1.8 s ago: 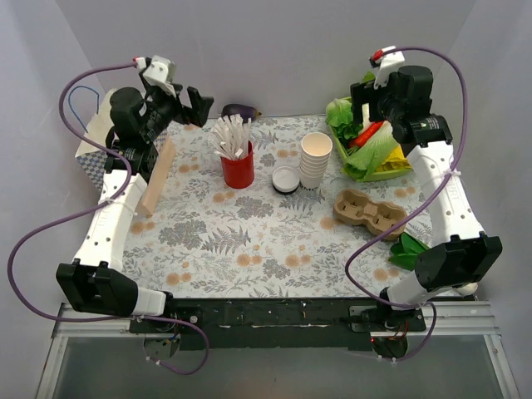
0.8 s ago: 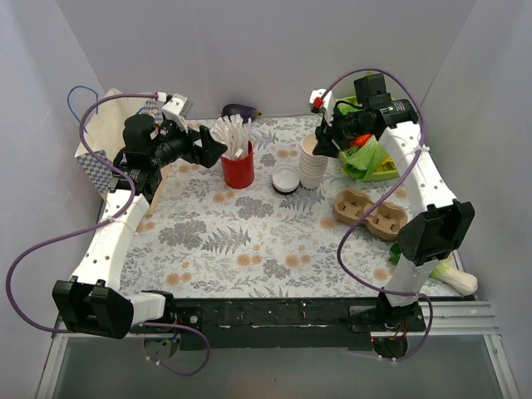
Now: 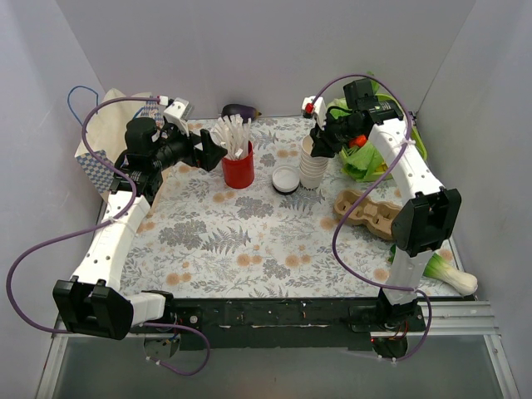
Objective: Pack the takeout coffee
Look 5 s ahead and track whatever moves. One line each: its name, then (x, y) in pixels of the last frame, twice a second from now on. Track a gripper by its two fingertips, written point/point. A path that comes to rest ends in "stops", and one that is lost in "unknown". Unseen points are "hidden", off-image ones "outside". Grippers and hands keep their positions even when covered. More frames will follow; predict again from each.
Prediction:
white paper cup: (315, 152) (317, 147) (319, 142) (322, 131) (288, 174) (258, 214) (246, 236) stops
robot's left gripper: (203, 138)/(227, 150) (203, 138)/(227, 150) (205, 139)/(229, 151) (209, 140)/(232, 152) (195, 107)/(223, 114) (217, 108)/(249, 119) (183, 96)/(219, 99) (179, 96)/(215, 100) (189, 106)/(224, 116) (163, 136)/(193, 142) (157, 143)/(179, 136)
robot's right gripper: (311, 155)/(313, 147) (311, 156)/(312, 152) (312, 152)/(312, 152) (318, 132)/(318, 132) (288, 185)/(288, 185) (262, 224)/(262, 224) (247, 249)/(247, 249) (251, 253)/(247, 244) (258, 190)/(258, 174) (274, 182)/(275, 175) (272, 180)/(274, 176)

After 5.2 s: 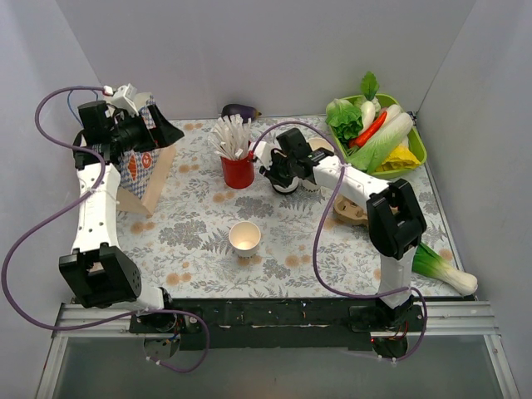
white plastic lid: (285, 177) (285, 177) (285, 177) (285, 177) (287, 176) (285, 175) (284, 175) (284, 176) (281, 179) (270, 185) (261, 202)
robot's left gripper: (161, 137)/(184, 132) (192, 131)/(218, 138) (189, 130)/(217, 137) (189, 130)/(217, 138) (190, 131)/(217, 139) (190, 132)/(217, 140) (190, 134)/(217, 141) (191, 138)/(217, 145) (190, 142)/(217, 151) (195, 168)/(218, 183) (199, 190)/(220, 211)
robot's right gripper: (272, 182)/(274, 178) (273, 189)/(275, 186) (276, 184)/(277, 182) (274, 181)/(276, 177) (274, 178)/(277, 173) (276, 182)/(278, 179) (277, 180)/(277, 180) (278, 184)/(278, 184) (274, 184)/(274, 184) (270, 183)/(270, 183) (264, 198)/(264, 198)

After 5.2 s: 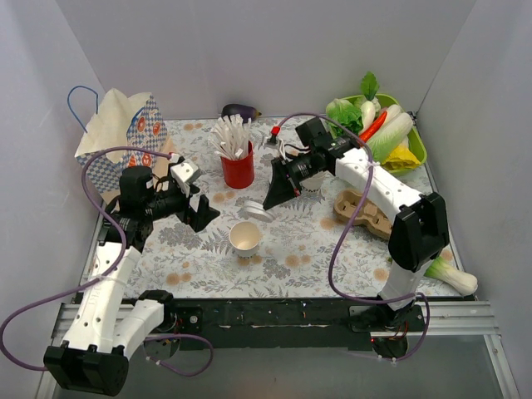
white plastic lid: (258, 211) (254, 226) (250, 232) (249, 233) (248, 234) (247, 231) (246, 230) (244, 232) stops
robot's left gripper: (200, 189)/(220, 212) (203, 198)/(222, 220) (209, 209)/(226, 227) (214, 206)/(230, 223) (220, 213)/(235, 229) (226, 215)/(239, 230) (228, 214)/(242, 228) (228, 215)/(242, 229) (229, 215)/(242, 229) (227, 215)/(241, 229) (231, 219)/(244, 234)
robot's right gripper: (263, 206)/(263, 206) (259, 226)/(259, 226) (252, 219)/(252, 219) (252, 222)/(252, 222) (251, 223)/(251, 223) (252, 217)/(252, 217) (252, 215)/(252, 216) (252, 217)/(253, 218) stops

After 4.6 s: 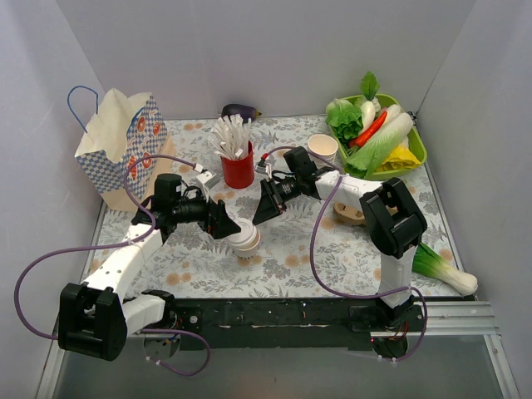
robot's left gripper: (227, 215)/(241, 229) (232, 219)/(244, 234) (233, 221)/(245, 236) (235, 223)/(245, 237) (236, 224)/(246, 237) (238, 223)/(247, 237) (238, 224)/(248, 238) (224, 206)/(242, 215) (228, 225)/(242, 221) (231, 235)/(241, 231) (226, 239)/(237, 239)
robot's right gripper: (253, 221)/(254, 222) (253, 221)/(254, 221) (253, 221)/(255, 221) (255, 222)/(256, 221) (255, 221)/(257, 221) (255, 220)/(257, 220) (257, 219)/(259, 218) (260, 222)/(265, 218) (259, 232)/(263, 230) (254, 235)/(259, 233) (251, 238)/(256, 236)

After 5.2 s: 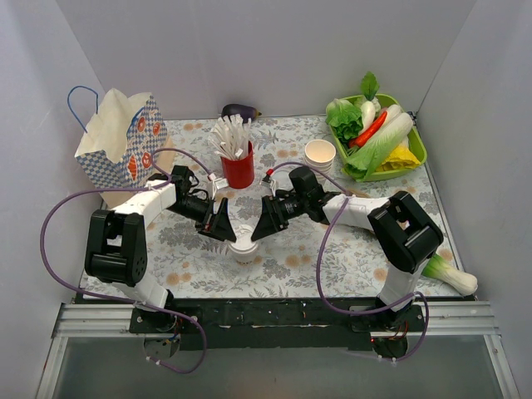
white paper cup: (244, 244) (244, 244) (244, 243) (245, 243) (246, 243) (248, 244) (252, 244) (253, 239) stops
white plastic lid: (243, 239) (243, 238) (243, 237) (245, 237) (245, 238) (248, 239) (251, 239) (253, 233) stops
robot's left gripper: (225, 239)/(236, 239) (224, 239)/(237, 237) (226, 242)/(238, 237) (230, 246)/(240, 238) (231, 247)/(241, 239) (229, 239)/(239, 239) (237, 244)/(244, 242) (243, 225)/(251, 226) (234, 232)/(248, 229) (236, 238)/(249, 232) (241, 247)/(250, 236)
robot's right gripper: (251, 238)/(256, 236) (251, 238)/(256, 236) (251, 238)/(256, 237) (253, 236)/(257, 236) (254, 237)/(257, 233) (255, 238)/(258, 233) (257, 239)/(259, 234) (263, 233)/(266, 229) (261, 228)/(265, 225) (261, 230)/(265, 228) (261, 231)/(265, 230)

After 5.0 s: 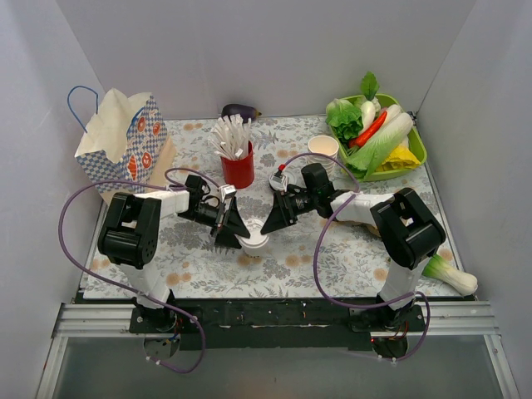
robot's left gripper: (241, 247)/(250, 236) (244, 220)/(253, 217) (229, 223)/(240, 221) (234, 238)/(243, 236) (237, 244)/(247, 239) (238, 249)/(247, 239) (240, 252)/(247, 239) (239, 250)/(247, 237) (236, 248)/(247, 237) (240, 243)/(246, 230) (239, 241)/(246, 228)

